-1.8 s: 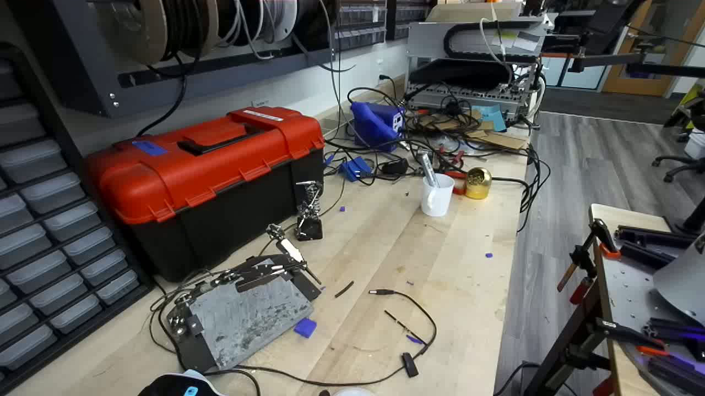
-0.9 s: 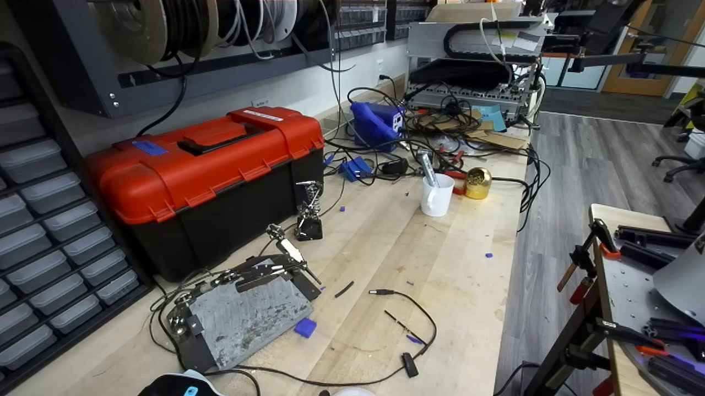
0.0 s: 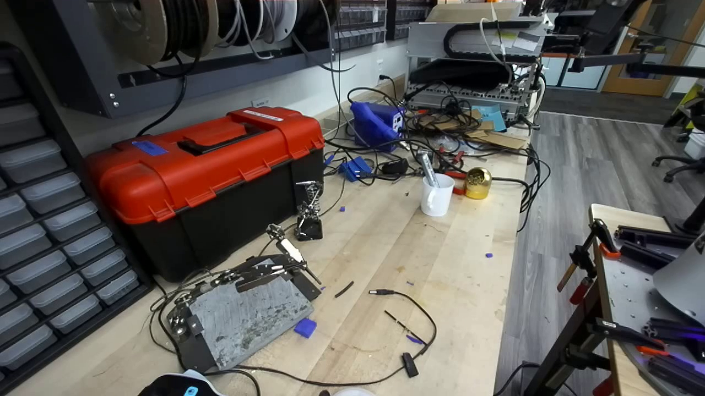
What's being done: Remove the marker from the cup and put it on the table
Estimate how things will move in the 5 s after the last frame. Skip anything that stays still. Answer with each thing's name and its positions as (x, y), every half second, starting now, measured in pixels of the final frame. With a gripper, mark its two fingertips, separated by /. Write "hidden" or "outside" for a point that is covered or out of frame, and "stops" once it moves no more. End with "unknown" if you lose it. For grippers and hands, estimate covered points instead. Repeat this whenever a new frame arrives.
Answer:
gripper: (590, 49)/(593, 32) (585, 51)/(585, 37) (584, 52)/(583, 38) (561, 58)/(553, 46) (516, 62)/(497, 55) (485, 74)/(462, 72) (471, 92)/(447, 92) (471, 94)/(446, 95) (466, 104)/(441, 107) (453, 117)/(428, 121) (442, 126)/(416, 130)

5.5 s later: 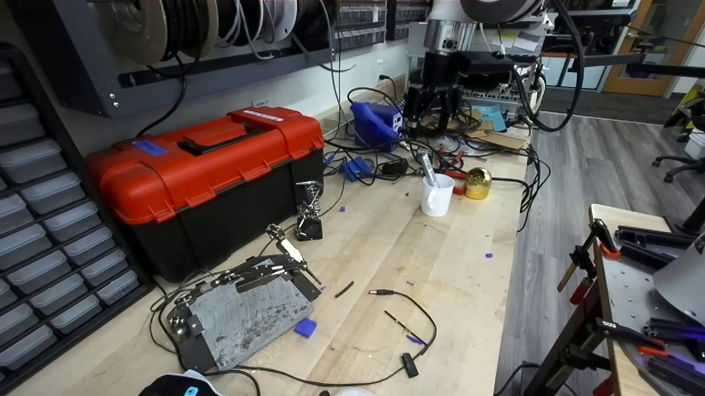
gray marker with black cap: (432, 179) (432, 179) (432, 179) (432, 179) (432, 179) (432, 179) (432, 178) (433, 175) (433, 160) (436, 139) (439, 128)
gripper: (440, 132)/(414, 137) (439, 143)/(414, 149) (441, 152)/(416, 159) (439, 155)/(414, 163) (436, 157)/(412, 165) (436, 164)/(414, 172) (429, 168)/(420, 171) (426, 166)/(422, 167) (428, 149)/(424, 150) (428, 119)/(424, 120) (428, 112)/(425, 113)

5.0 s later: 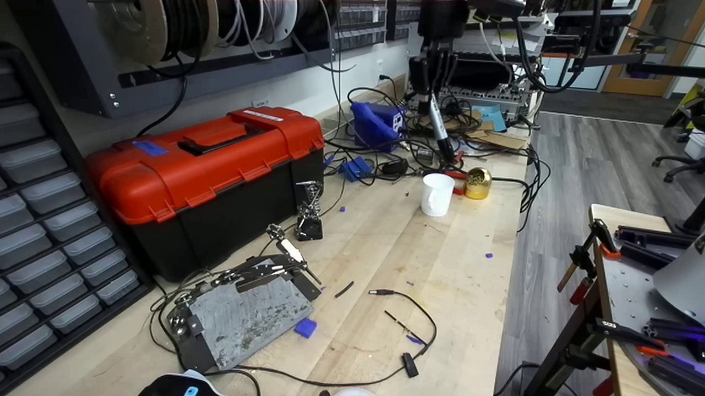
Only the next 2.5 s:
gray marker with black cap: (439, 128) (432, 157) (424, 195) (411, 229) (397, 246) (397, 246)
gripper: (428, 112)/(425, 113) (418, 140)/(414, 142) (408, 182)/(405, 185) (401, 211)/(396, 217) (397, 205)/(379, 219) (404, 199)/(381, 215)

